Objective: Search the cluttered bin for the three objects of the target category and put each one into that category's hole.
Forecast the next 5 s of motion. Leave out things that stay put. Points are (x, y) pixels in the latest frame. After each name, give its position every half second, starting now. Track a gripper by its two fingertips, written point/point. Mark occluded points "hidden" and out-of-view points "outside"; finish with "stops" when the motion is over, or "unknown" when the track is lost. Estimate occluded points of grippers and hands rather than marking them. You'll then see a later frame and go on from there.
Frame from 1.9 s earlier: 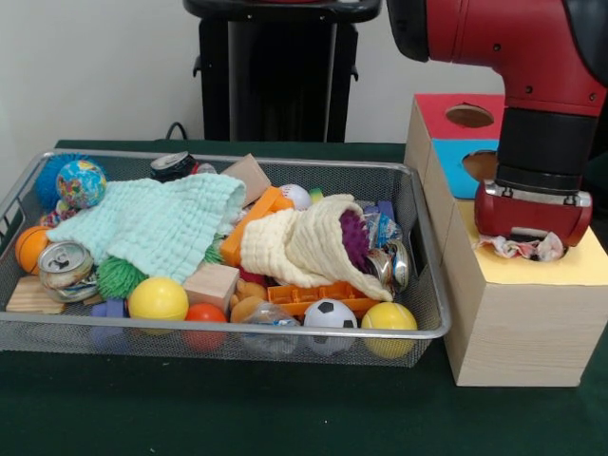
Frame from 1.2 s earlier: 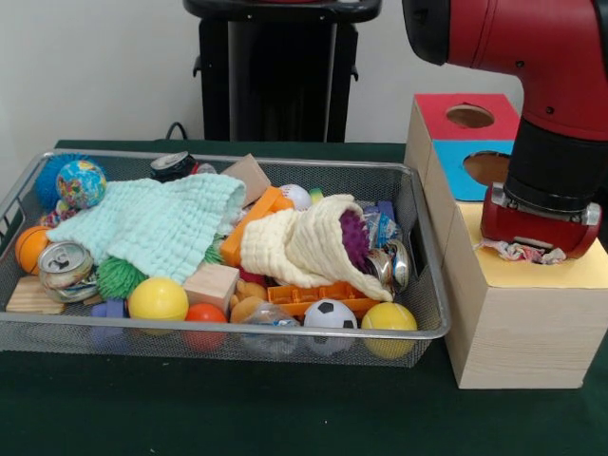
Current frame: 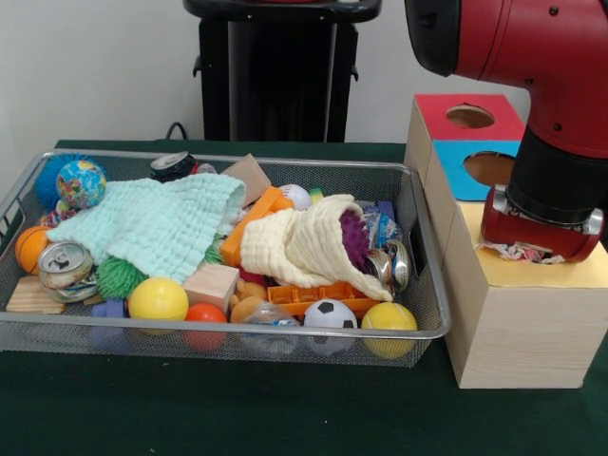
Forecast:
crumpled paper: (522, 253) (522, 250) (522, 245) (522, 239) (523, 238) (523, 238) (524, 238) (524, 238) (524, 242) hidden hidden
gripper: (511, 298)/(511, 298) (512, 294)/(512, 294) (516, 287)/(516, 287) (536, 259)/(536, 259) (568, 223)/(568, 223) (586, 199)/(586, 199) (566, 186)/(566, 186) (544, 205)/(544, 205) (526, 237)/(526, 237) (507, 268)/(507, 268) (515, 278)/(515, 278)

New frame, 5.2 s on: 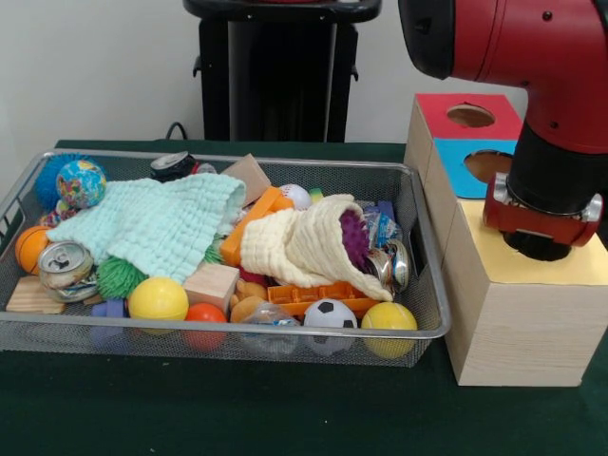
gripper: (514, 278)/(514, 278) (524, 254)/(524, 254) (543, 184)/(543, 184) (536, 159)/(536, 159) (401, 174)/(401, 174) (226, 196)/(226, 196) (162, 204)/(162, 204) (166, 212)/(163, 211) (190, 226)/(148, 210) (183, 240)/(142, 225) (166, 270)/(128, 257)

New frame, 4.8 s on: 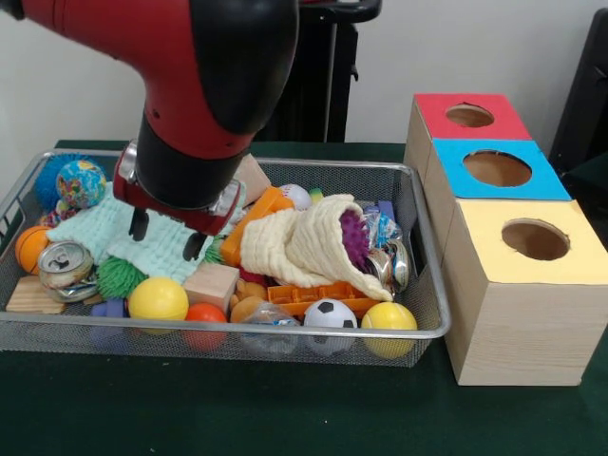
mint green cloth: (157, 221) (155, 223) (151, 225) (149, 221) (171, 207) (267, 199) (341, 224) (357, 252) (357, 262) stops
green spiky ball: (123, 272) (124, 273) (124, 275) (130, 272) (151, 251) (329, 268) (426, 261) (430, 262) (431, 271) stops
orange striped tiger toy: hidden hidden (163, 282) (160, 285) (157, 280) (174, 272) (182, 271) stops
gripper: (179, 254)/(139, 240) (161, 278)/(124, 266) (152, 284)/(152, 284) (156, 278)/(156, 278) (197, 237)/(197, 237) (313, 181)/(313, 181) (430, 165)/(430, 165) (466, 173)/(466, 173) (458, 206)/(458, 206) stops

